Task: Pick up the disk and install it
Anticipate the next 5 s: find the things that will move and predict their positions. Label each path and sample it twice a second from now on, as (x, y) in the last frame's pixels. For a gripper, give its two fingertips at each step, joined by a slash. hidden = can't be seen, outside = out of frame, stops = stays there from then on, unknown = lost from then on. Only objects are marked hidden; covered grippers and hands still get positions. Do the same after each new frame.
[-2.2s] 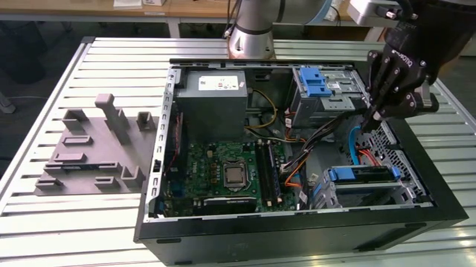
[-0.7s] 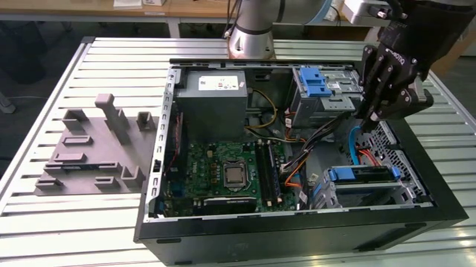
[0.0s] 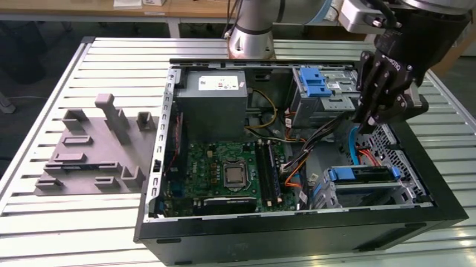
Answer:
gripper: (359, 122)/(365, 131) (359, 124)/(363, 132) (359, 127)/(361, 131) (357, 125)/(359, 129) (357, 125)/(359, 129) (359, 129)/(361, 133) (361, 135)/(363, 139) (363, 141)/(365, 146) (364, 147)/(367, 152) (364, 151)/(367, 156) (365, 156)/(367, 161)

